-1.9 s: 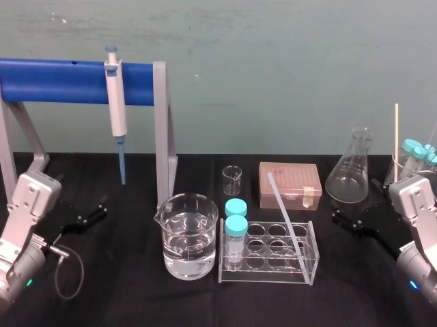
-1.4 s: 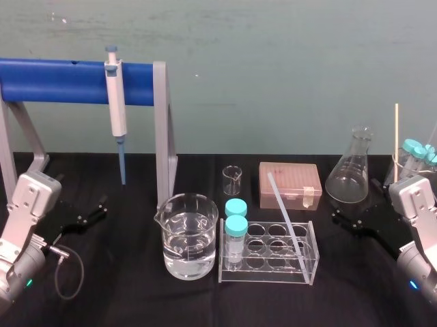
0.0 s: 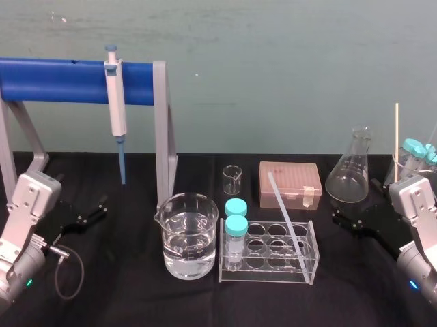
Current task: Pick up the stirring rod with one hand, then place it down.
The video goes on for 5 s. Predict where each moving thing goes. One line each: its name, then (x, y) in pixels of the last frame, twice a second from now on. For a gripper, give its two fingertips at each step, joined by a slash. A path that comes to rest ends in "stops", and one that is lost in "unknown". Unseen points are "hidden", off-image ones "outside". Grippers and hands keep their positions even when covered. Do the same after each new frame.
translucent white stirring rod: (290, 228) (290, 228) (290, 228) (290, 228) (290, 228) (290, 228) (290, 228) (295, 222) (301, 214) (310, 197) (323, 163)
robot's right gripper: (330, 200)/(368, 181) (330, 194)/(367, 177) (288, 217)/(316, 197) (263, 221)/(290, 197) (251, 210)/(278, 188) (253, 209)/(280, 188) (258, 204)/(273, 192) (267, 199)/(270, 196) (281, 184)/(284, 182) (299, 175)/(302, 173) (318, 125)/(321, 123)

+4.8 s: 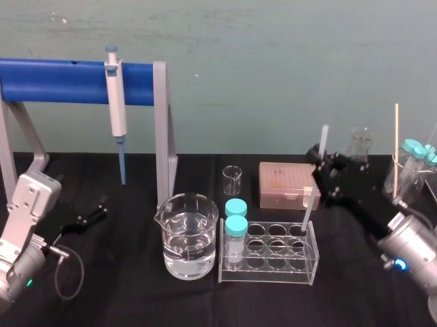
translucent white stirring rod: (316, 178) (333, 140) (335, 139) (334, 140) (334, 143) (333, 144) (330, 145) (329, 146) (327, 155) (321, 179) (314, 191)
robot's right gripper: (307, 150)/(310, 148) (327, 108)/(330, 106) (329, 107)/(332, 105) (326, 110)/(329, 107) (327, 113)/(330, 110) (326, 113)/(329, 111) (322, 114)/(326, 112) (321, 115)/(324, 112) (320, 118)/(323, 116) (310, 151)/(312, 149) (304, 162)/(306, 160)

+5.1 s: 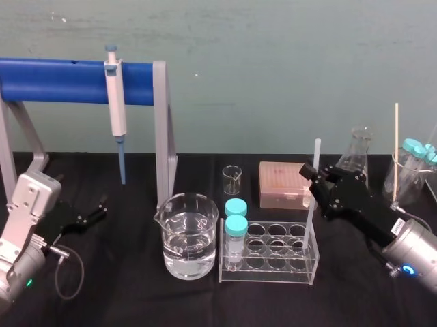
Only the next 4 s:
translucent white stirring rod: (313, 193) (304, 206) (300, 220) (298, 225) (290, 227) stops
robot's right gripper: (301, 165)/(304, 162) (291, 180)/(294, 178) (286, 195)/(289, 193) (287, 198)/(290, 195) (280, 200)/(292, 189) (278, 199)/(302, 179) (320, 194)/(355, 184) (319, 198)/(354, 189) (320, 197)/(355, 188)

